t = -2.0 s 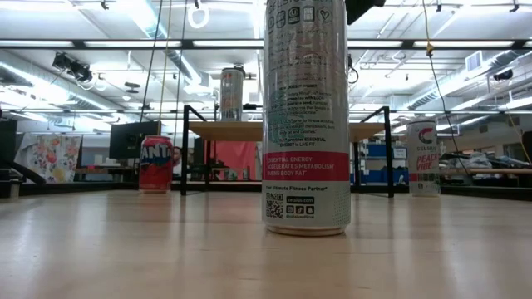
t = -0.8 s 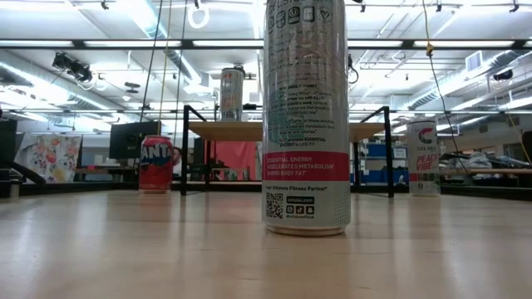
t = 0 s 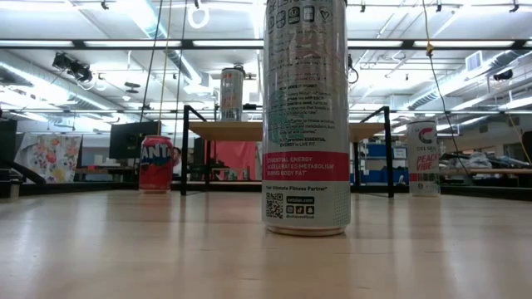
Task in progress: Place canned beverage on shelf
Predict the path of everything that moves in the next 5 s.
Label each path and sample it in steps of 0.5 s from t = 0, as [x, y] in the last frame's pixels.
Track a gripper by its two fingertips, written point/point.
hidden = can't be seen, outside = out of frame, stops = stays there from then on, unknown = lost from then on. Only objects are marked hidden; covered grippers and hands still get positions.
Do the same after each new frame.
robot's left gripper: outside outside outside [193, 5]/outside [186, 20]/[198, 7] [186, 20]/[198, 8] [186, 21]/[198, 8] [185, 22]/[197, 8] [188, 20]/[200, 2] stops
robot's right gripper: outside/[299, 17] [297, 1]/[298, 19] [312, 7]/[312, 26] [327, 29]/[326, 42] [329, 73]/[329, 78] [321, 65]/[320, 73] [317, 64]/[317, 72] [311, 62]/[313, 70] [305, 59]/[310, 68] [302, 60]/[309, 67] [296, 52]/[303, 63]

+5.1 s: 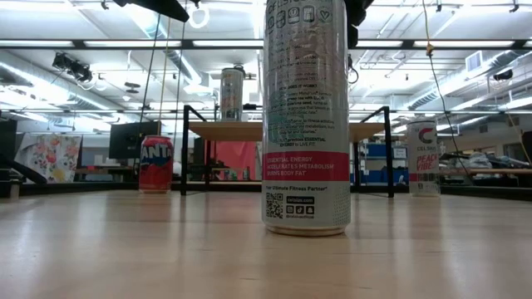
robot's left gripper: [189, 20]/[200, 1] [189, 20]/[200, 1] [189, 19]/[201, 0] [192, 17]/outside [192, 17]/outside [192, 16]/outside [192, 16]/outside [192, 16]/outside [192, 16]/outside [195, 13]/outside [196, 12]/outside
robot's right gripper: [296, 49]/[302, 62] [300, 63]/[309, 81] [299, 75]/[304, 92] [296, 89]/[299, 103] [292, 92]/[299, 102] [286, 116]/[296, 123] [282, 108]/[288, 119] [278, 105]/[284, 116] [277, 108]/[282, 120] [274, 133]/[280, 142] [272, 131]/[278, 142]

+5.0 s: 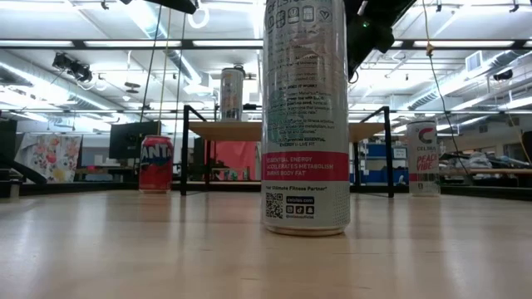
robot's right gripper: [272, 131]/[279, 142] [273, 131]/[279, 140] [283, 109]/[288, 121] [300, 83]/[305, 96] [306, 48]/[312, 60] [315, 56]/[321, 68] [318, 75]/[322, 85] [307, 84]/[311, 93] stops

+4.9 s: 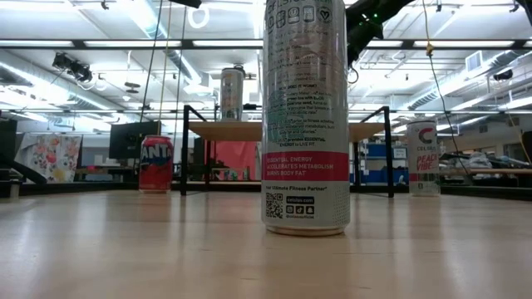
robot's right gripper: [306, 86]/[309, 96] [306, 86]/[309, 96] [306, 86]/[309, 96] [304, 83]/[307, 93] [311, 62]/[317, 74] [331, 59]/[340, 70] [362, 66]/[377, 71] [387, 71]/[405, 76] [396, 89]/[418, 92] [404, 109]/[427, 111] [399, 123]/[423, 125]

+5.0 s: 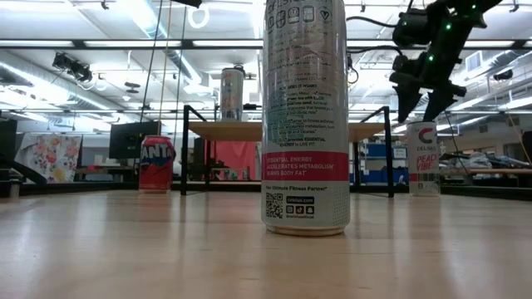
white Celsius Peach Vibe can: [423, 159] [423, 159] [420, 151] [414, 132] [407, 114] [402, 82] [387, 67] [367, 68] [354, 74] [350, 86] [347, 91]
robot's right gripper: [399, 123]/[423, 125] [404, 141]/[429, 141] [406, 144]/[426, 144] [403, 136]/[419, 136] [395, 103]/[411, 104] [393, 65]/[409, 68] [378, 51]/[393, 55] [356, 54]/[370, 59] [342, 60]/[355, 65] [339, 70]/[352, 75] [335, 78]/[348, 82]

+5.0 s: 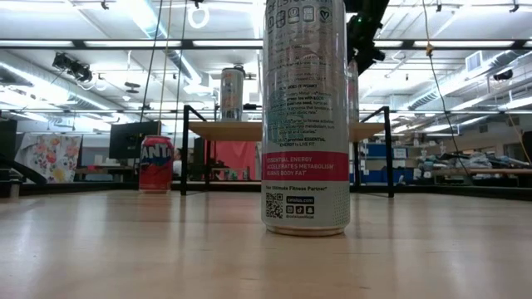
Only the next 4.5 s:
robot's right gripper: [335, 78]/[348, 82] [335, 82]/[347, 86] [335, 82]/[348, 86] [334, 89]/[347, 93] [336, 84]/[349, 90] [337, 86]/[350, 91] [335, 87]/[349, 92] [335, 88]/[350, 94] [333, 87]/[349, 94] [334, 82]/[350, 88]

